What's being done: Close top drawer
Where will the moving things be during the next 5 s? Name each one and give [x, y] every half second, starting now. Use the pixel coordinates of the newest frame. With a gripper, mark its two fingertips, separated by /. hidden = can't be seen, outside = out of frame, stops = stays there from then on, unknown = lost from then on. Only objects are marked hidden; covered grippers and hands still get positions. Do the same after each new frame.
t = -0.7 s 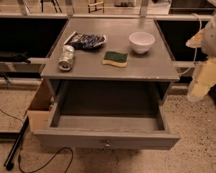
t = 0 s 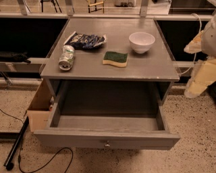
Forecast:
robot gripper with yellow fingers: [185, 50]/[189, 96] [185, 68]/[187, 92] [184, 85]/[185, 89] [182, 102]/[183, 106] [181, 108]/[182, 112] [173, 126]/[174, 129] [166, 135]/[167, 139] [159, 140]/[160, 144] [153, 145]/[153, 149] [148, 144]/[148, 147] [147, 144]/[147, 147]

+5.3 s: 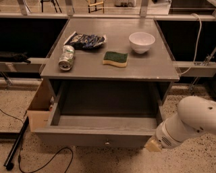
grey wooden top drawer: [107, 115] [107, 115] [108, 114] [108, 105] [108, 102] [108, 102] [108, 102] [108, 102] [108, 102] [108, 101] [108, 99]
robot gripper with yellow fingers: [146, 144]/[146, 147] [145, 143]/[145, 146] [140, 140]/[141, 144] [135, 141]/[135, 146] [133, 141]/[133, 145] [134, 133]/[135, 136] [131, 121]/[133, 125] [131, 120]/[133, 123] [132, 118]/[133, 121] [131, 120]/[132, 124] [128, 124]/[126, 130]

